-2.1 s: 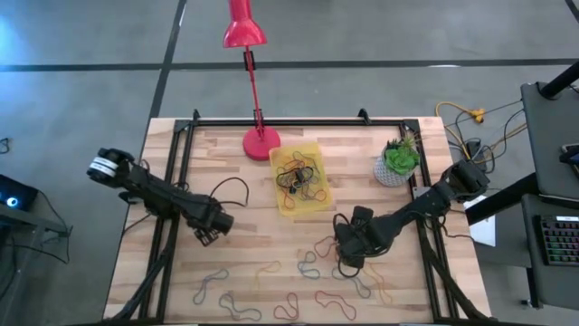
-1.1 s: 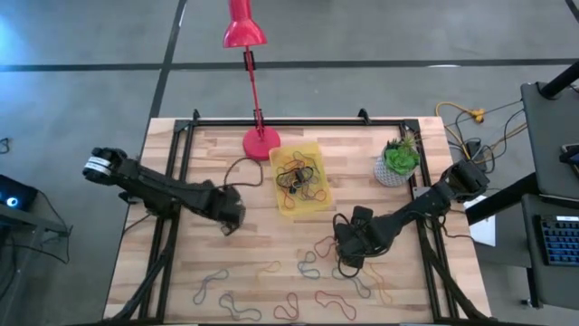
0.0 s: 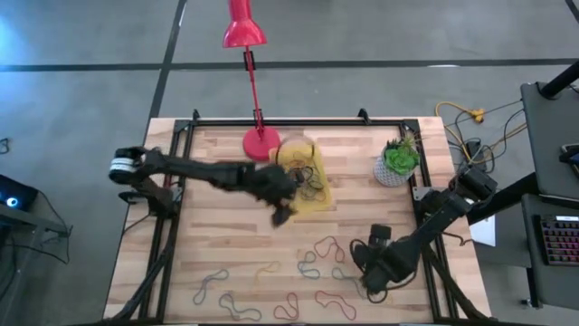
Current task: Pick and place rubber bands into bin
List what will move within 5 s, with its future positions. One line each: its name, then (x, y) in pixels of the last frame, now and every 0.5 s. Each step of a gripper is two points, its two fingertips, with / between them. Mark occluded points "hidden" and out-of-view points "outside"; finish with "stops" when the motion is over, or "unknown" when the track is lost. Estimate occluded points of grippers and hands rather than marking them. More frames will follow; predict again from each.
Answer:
red rubber band: (329, 248) (329, 248) (329, 248) (327, 247) (316, 244) (316, 243) hidden hidden hidden hidden (310, 184)
robot's left gripper: (294, 199)/(296, 211) (264, 226)/(267, 240) (256, 234)/(260, 248) (256, 232)/(260, 246) (256, 231)/(260, 245) (257, 231)/(261, 245) (256, 231)/(261, 245) (256, 231)/(260, 245) (255, 228)/(259, 242) stops
robot's right gripper: (366, 261)/(368, 246) (338, 252)/(338, 238) (333, 250)/(334, 238) (328, 246)/(328, 245) (302, 227)/(302, 227) (311, 226)/(311, 226) (316, 245)/(313, 235) (314, 235)/(314, 233) (308, 226)/(308, 226) (304, 165)/(304, 165) (327, 211)/(327, 201)

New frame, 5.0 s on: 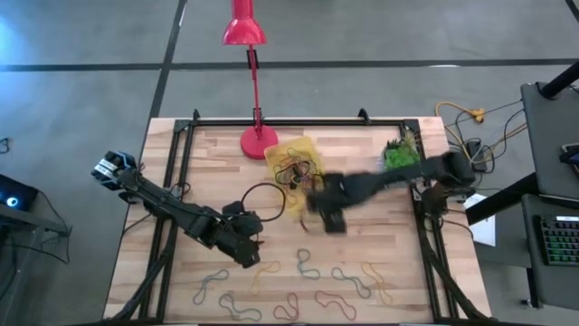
robot's left gripper: (259, 227)/(263, 241) (281, 245)/(278, 261) (308, 266)/(301, 280) (305, 266)/(300, 274) (305, 272)/(301, 279) (288, 266)/(288, 266) (296, 174)/(296, 174) (302, 153)/(305, 160) (275, 179)/(280, 191) (271, 158)/(278, 169) (260, 172)/(264, 183)
robot's right gripper: (327, 211)/(327, 201) (362, 268)/(359, 254) (370, 276)/(367, 262) (368, 272)/(367, 258) (373, 270)/(372, 256) (374, 269)/(373, 256) (371, 252)/(373, 239) (369, 254)/(372, 242) (368, 252)/(371, 240) (333, 212)/(340, 202) (317, 187)/(324, 179)

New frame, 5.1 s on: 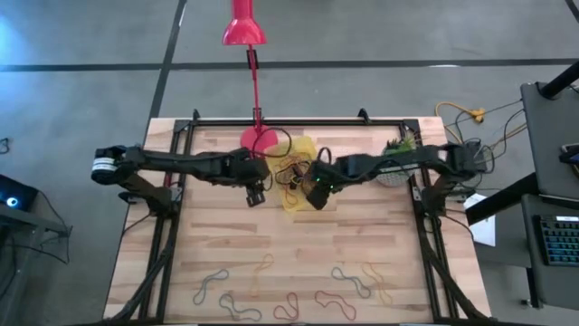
yellow plastic bin: (297, 174) (303, 183) (309, 193) stops
robot's left gripper: (259, 171)/(263, 182) (255, 165)/(260, 176) (272, 158)/(274, 169) (283, 132)/(284, 142) (285, 135)/(285, 144) (282, 143)/(281, 152) (283, 142)/(283, 145) (283, 141)/(283, 141) (290, 128)/(290, 128) (282, 130)/(283, 131) (282, 133)/(283, 138)
robot's right gripper: (316, 191)/(323, 183) (318, 220)/(322, 212) (315, 164)/(320, 155) (337, 171)/(344, 163) stops

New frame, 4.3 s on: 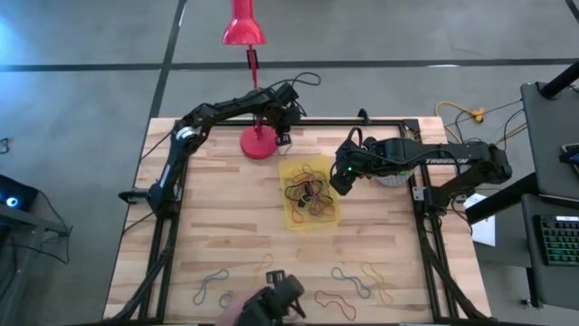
green rubber band: (283, 147) (283, 147) (284, 146) hidden hidden hidden (318, 185) stops
robot's left gripper: (287, 128)/(287, 129) (283, 131)/(284, 135) (283, 134)/(284, 138) (284, 135)/(284, 136) (287, 129)/(287, 129) (299, 164)/(299, 164) (305, 173)/(306, 182) (288, 214)/(286, 225) (249, 233)/(248, 244) (239, 236)/(240, 248) (239, 241)/(238, 253)
robot's right gripper: (340, 169)/(347, 162) (340, 170)/(347, 162) (340, 170)/(347, 162) (342, 171)/(349, 163) (342, 170)/(349, 162) (344, 169)/(349, 160) (362, 184)/(366, 174) (385, 240)/(386, 230) (371, 280)/(377, 273) (374, 279)/(382, 271) (375, 273)/(383, 266)

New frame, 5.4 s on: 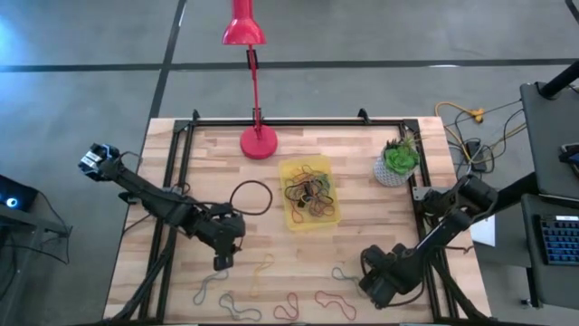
yellow rubber band: hidden hidden hidden (373, 283) (373, 283) hidden hidden hidden hidden hidden (348, 262)
robot's right gripper: (373, 273)/(381, 266) (363, 274)/(369, 268) (367, 271)/(367, 271) (332, 249)/(332, 249) (353, 262)/(354, 260) (365, 280)/(372, 271) (362, 282)/(369, 273) (363, 281)/(366, 276) (365, 276)/(365, 276) (353, 258)/(353, 258) (333, 199)/(333, 199)

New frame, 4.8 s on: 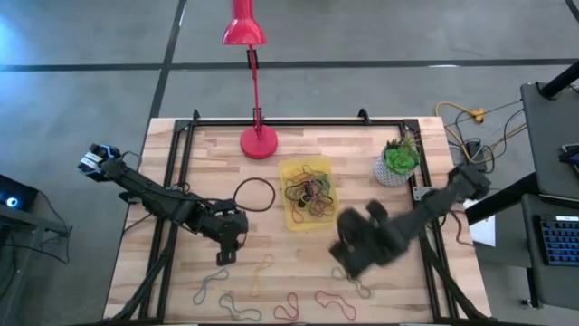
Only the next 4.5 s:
yellow rubber band: (356, 279) (336, 237) (316, 196) (312, 187) stops
robot's left gripper: (244, 233)/(244, 245) (245, 233)/(246, 244) (240, 247)/(240, 258) (213, 269)/(213, 280) (204, 279)/(208, 289) (207, 278)/(211, 288) (219, 278)/(222, 285) (227, 273)/(227, 274) (236, 266)/(236, 266) (270, 211)/(270, 211)
robot's right gripper: (344, 225)/(344, 225) (332, 181)/(333, 180) (325, 206)/(332, 194) (345, 251)/(350, 237) stops

